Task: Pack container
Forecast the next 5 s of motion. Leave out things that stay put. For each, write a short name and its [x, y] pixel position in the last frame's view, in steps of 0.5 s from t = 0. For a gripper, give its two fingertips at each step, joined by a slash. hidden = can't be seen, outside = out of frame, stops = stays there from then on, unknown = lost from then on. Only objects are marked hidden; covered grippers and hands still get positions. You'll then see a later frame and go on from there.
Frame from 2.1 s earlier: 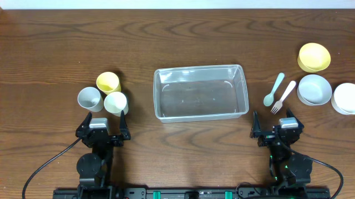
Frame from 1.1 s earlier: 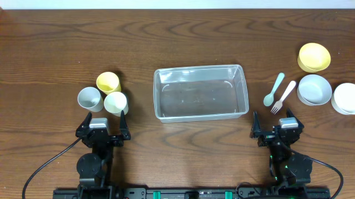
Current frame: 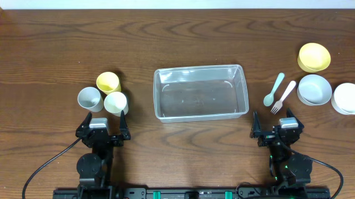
white cup: [116, 103] [116, 103] [116, 103] [116, 103] [116, 103] [116, 104] [116, 104] [116, 107] [115, 110] hidden [163, 85]
robot's left gripper: [91, 113]/[121, 112] [91, 113]/[121, 112] [91, 113]/[121, 112] [93, 115]/[121, 112] [82, 107]/[113, 100] [91, 101]/[120, 94] [110, 105]/[135, 100] [124, 107]/[127, 107] [133, 101]/[134, 101] [174, 74]/[174, 74] [173, 88]/[173, 88]
robot's right gripper: [255, 112]/[286, 110] [255, 112]/[286, 110] [255, 112]/[286, 110] [254, 113]/[284, 110] [255, 103]/[286, 100] [250, 89]/[279, 89] [252, 92]/[280, 95] stops

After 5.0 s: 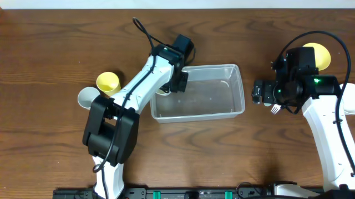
yellow cup: [109, 83] [109, 83] [109, 83] [109, 84] [110, 86] [115, 84] [126, 72] hidden [158, 101] stops
robot's left gripper: [173, 88]/[173, 88] [160, 85]/[175, 89] [103, 51]/[129, 50] [110, 84]/[130, 82] [119, 86]/[123, 85] [121, 88]/[122, 88] [154, 83]/[155, 83] [173, 107]/[174, 107] [166, 104]/[167, 104] [158, 105]/[167, 109] [95, 63]/[116, 62]

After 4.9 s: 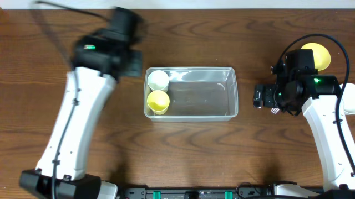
grey cup: hidden hidden hidden [91, 99] [93, 103] hidden hidden [178, 83] stops
robot's left gripper: [113, 63]/[134, 65] [87, 90]/[104, 85] [98, 94]/[103, 92] [99, 96]/[104, 94] [102, 97]/[103, 97] [135, 69]/[135, 69] [188, 75]/[189, 75] [187, 86]/[188, 86] [173, 85]/[192, 95] [133, 46]/[163, 53] [81, 64]/[112, 56]
robot's right gripper: [255, 99]/[283, 102] [255, 98]/[283, 101] [255, 98]/[283, 101] [255, 98]/[283, 101] [255, 98]/[283, 102] [255, 99]/[283, 102] [255, 98]/[283, 101] [255, 98]/[283, 102] [255, 99]/[283, 102] [260, 94]/[289, 97] [304, 80]/[330, 89]

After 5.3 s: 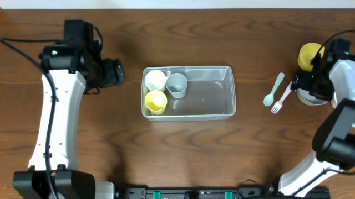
grey bowl: [314, 90] [316, 102] [307, 77] [274, 81] [241, 85] [208, 88] stops
yellow bowl: [314, 57] [314, 57] hidden hidden hidden [314, 57] [314, 57] [314, 57] [314, 52] [313, 43] [282, 46]
robot's left gripper: [94, 84]/[121, 76] [97, 91]/[124, 84] stops
robot's right gripper: [293, 89]/[316, 97] [299, 97]/[301, 98] [291, 75]/[291, 75] [216, 64]/[216, 64] [200, 91]/[200, 91] [198, 92]/[213, 84] [275, 18]/[306, 18] [298, 52]/[319, 56] [299, 65]/[304, 66] [300, 63]/[300, 63] [260, 33]/[261, 33]

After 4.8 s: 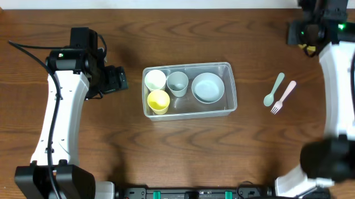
yellow bowl: [313, 38] [240, 59] [214, 78] [208, 87] [208, 87] [208, 87] [208, 87] [208, 87] [208, 87] [208, 87] hidden
white bowl: hidden [347, 99] [347, 99] [347, 99] [347, 99] [347, 99] [344, 101] [324, 98] [282, 81] [240, 64] [213, 83]
robot's right gripper: [294, 30]/[294, 30] [212, 64]/[213, 64] [200, 85]/[200, 85] [194, 87]/[210, 79] [294, 53]/[319, 61] [338, 84]/outside [321, 101]/[336, 113] [323, 104]/[324, 104] [290, 63]/[290, 63] [216, 68]/[216, 68] [200, 85]/[203, 83]

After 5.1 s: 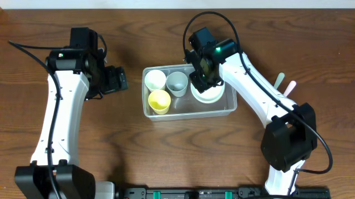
mint green spoon: [273, 90] [273, 90] [273, 90] [273, 90] [273, 90] [273, 90] [262, 88] [233, 81] [205, 74] [195, 89] [197, 111]
robot's right gripper: [197, 88]/[206, 82] [211, 74]/[225, 71] [290, 55]/[308, 64] [272, 85]/[287, 92] [266, 89]/[281, 96] [265, 89]/[279, 96] [270, 92]/[275, 94] [270, 92]/[271, 93] [225, 62]/[227, 61] [197, 94]/[197, 93] [198, 103]/[199, 93]

